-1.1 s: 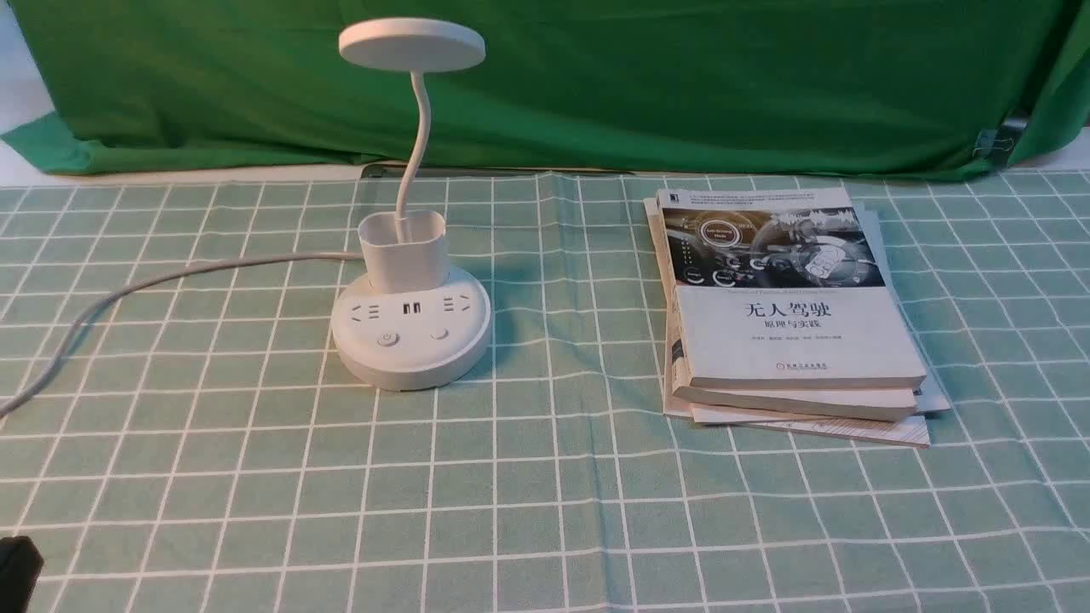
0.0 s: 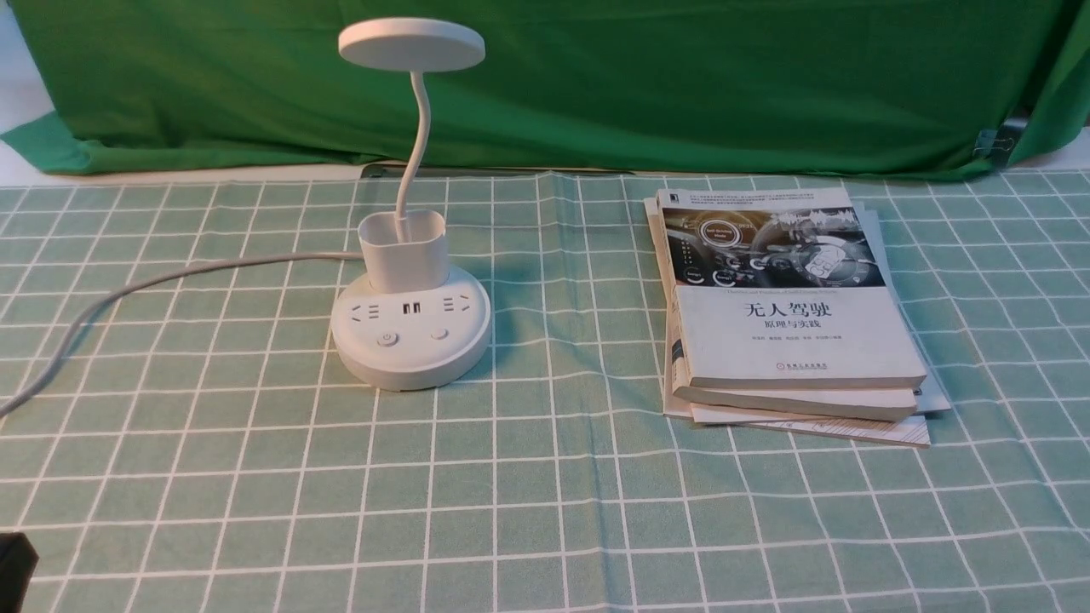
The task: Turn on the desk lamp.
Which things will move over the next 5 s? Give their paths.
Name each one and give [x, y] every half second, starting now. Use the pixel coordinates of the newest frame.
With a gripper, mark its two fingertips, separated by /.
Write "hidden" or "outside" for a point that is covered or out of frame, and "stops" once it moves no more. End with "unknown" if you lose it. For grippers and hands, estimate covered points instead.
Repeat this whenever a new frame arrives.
robot's left gripper: [30, 547]/[30, 547] outside outside [134, 357]/[134, 357] [431, 326]/[431, 326] [469, 314]/[469, 314] [464, 320]/[464, 320] [466, 323]/[466, 323] [374, 367]/[374, 367] [176, 330]/[176, 330] [196, 508]/[196, 509]

